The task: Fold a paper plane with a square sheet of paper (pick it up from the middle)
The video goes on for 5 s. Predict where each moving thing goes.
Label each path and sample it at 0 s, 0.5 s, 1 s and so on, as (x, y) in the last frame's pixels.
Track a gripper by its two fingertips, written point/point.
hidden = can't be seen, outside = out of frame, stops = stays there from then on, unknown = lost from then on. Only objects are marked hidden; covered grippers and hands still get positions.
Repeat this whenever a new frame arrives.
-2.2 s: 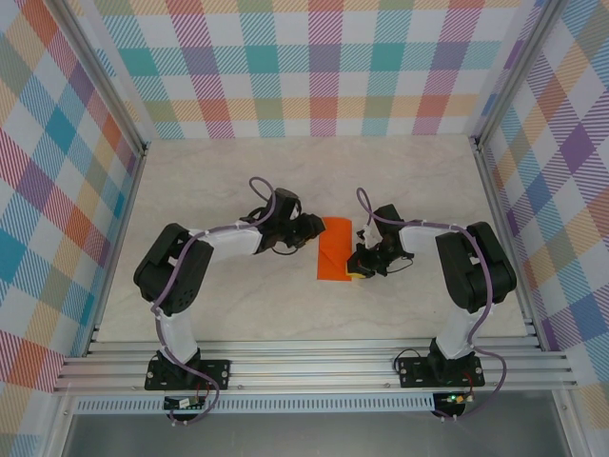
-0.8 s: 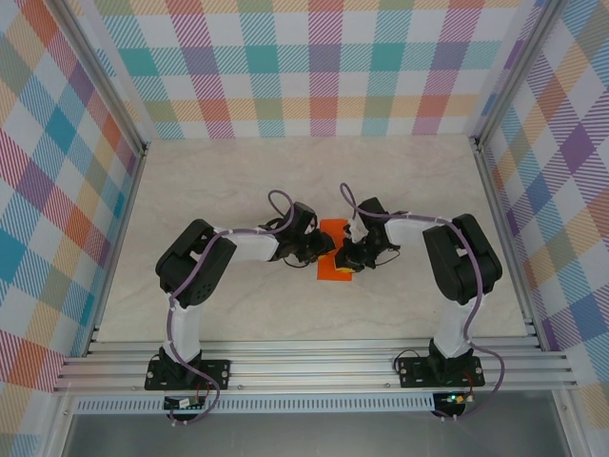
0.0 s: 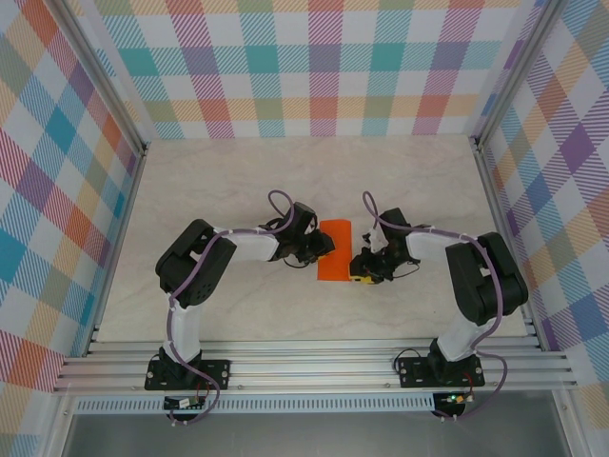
orange folded paper: (334, 250) (335, 250) (334, 250) (333, 250) (340, 253) (349, 256) (333, 261) stops
robot's left gripper: (327, 252)/(332, 249) (327, 252)/(332, 249) (327, 252)/(332, 249) (326, 252)/(332, 248) (304, 238)/(312, 233) (259, 249)/(270, 242) (249, 254)/(261, 246) (295, 262)/(304, 257) (316, 253)/(322, 251) (318, 254)/(324, 252) (315, 248)/(327, 246)
robot's right gripper: (350, 276)/(356, 279) (345, 254)/(354, 257) (341, 254)/(349, 258) (342, 256)/(345, 258) (358, 247)/(358, 247) (360, 257)/(362, 257) (307, 274)/(323, 270) (349, 257)/(364, 261) (346, 260)/(355, 263) (349, 267)/(350, 268) (351, 266)/(352, 266)

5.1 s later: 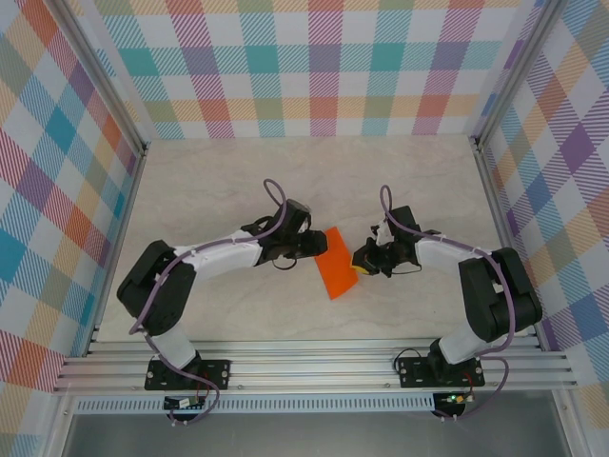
robot's left gripper: (312, 248)/(325, 246) (310, 269)/(331, 276) (326, 279)/(345, 293) (323, 276)/(343, 290) (318, 277)/(338, 291) (315, 276)/(336, 290) (315, 275)/(335, 289) (314, 274)/(334, 288) (320, 276)/(333, 285) (328, 281)/(331, 282) (329, 281)/(329, 281)

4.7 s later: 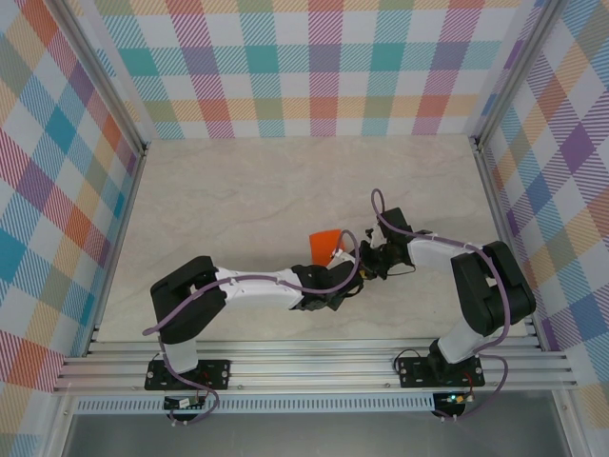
robot's left gripper: (331, 282)/(331, 282) (327, 281)/(327, 281) (323, 283)/(323, 283) (323, 284)/(323, 284) (323, 284)/(323, 284) (324, 284)/(324, 284) (322, 284)/(322, 284) stops
robot's right gripper: (344, 268)/(349, 272) (347, 253)/(357, 258) (343, 242)/(350, 245) (334, 244)/(338, 246) (328, 247)/(333, 249) (328, 251)/(332, 254) (328, 252)/(332, 254) (327, 252)/(332, 254) (329, 251)/(333, 253) (334, 240)/(345, 242) (334, 251)/(340, 243)

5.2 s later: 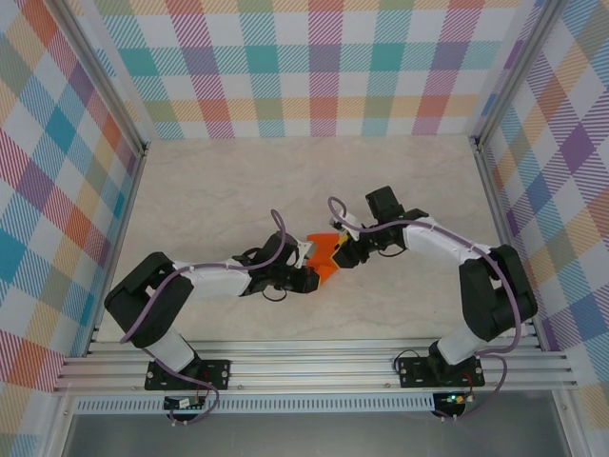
robot's left gripper: (319, 283)/(319, 283) (314, 281)/(314, 281) (313, 283)/(313, 283) (313, 281)/(313, 281) (309, 281)/(313, 282) (306, 280)/(309, 280) (305, 279)/(306, 279) (306, 283)/(307, 283) (310, 275)/(312, 275) stops
robot's right gripper: (331, 260)/(335, 250) (329, 272)/(331, 260) (323, 272)/(324, 261) (322, 275)/(322, 269) (320, 270)/(320, 268) (319, 269)/(319, 267) (320, 252)/(325, 243) (326, 266)/(331, 266) (322, 257)/(329, 257) (324, 244)/(328, 244) (326, 244)/(329, 243)

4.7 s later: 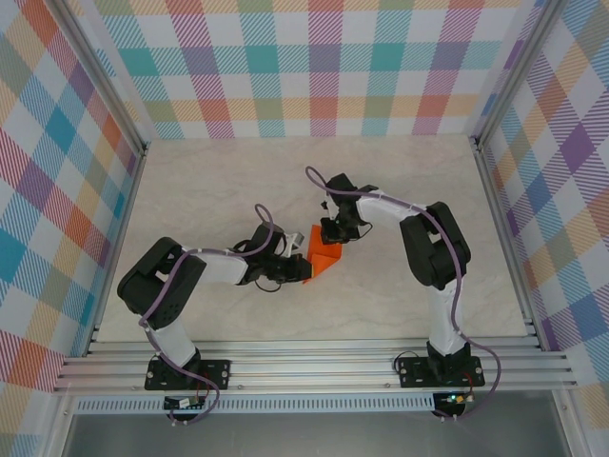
robot's right gripper: (325, 243)/(328, 243) (326, 244)/(329, 243) (324, 244)/(328, 243) (324, 248)/(327, 248) (325, 260)/(327, 260) (325, 257)/(328, 257) (323, 254)/(329, 254) (322, 258)/(326, 258) (319, 253)/(328, 253) (311, 256)/(321, 253) (323, 235)/(334, 235)

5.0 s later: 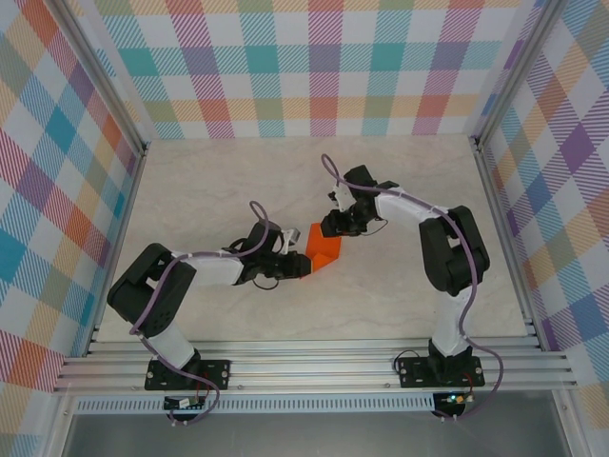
robot's left gripper: (306, 269)/(312, 269) (318, 267)/(327, 269) (322, 268)/(331, 274) (329, 276)/(332, 279) (323, 266)/(323, 266) (317, 263)/(317, 263) (311, 265)/(311, 265) stops
robot's right gripper: (323, 235)/(334, 235) (325, 242)/(334, 242) (324, 242)/(333, 243) (324, 242)/(333, 242) (324, 242)/(332, 243) (325, 243)/(332, 243) (325, 243)/(332, 242) (325, 243)/(332, 242) (325, 243)/(332, 243) (326, 241)/(334, 241) (321, 259)/(324, 260)

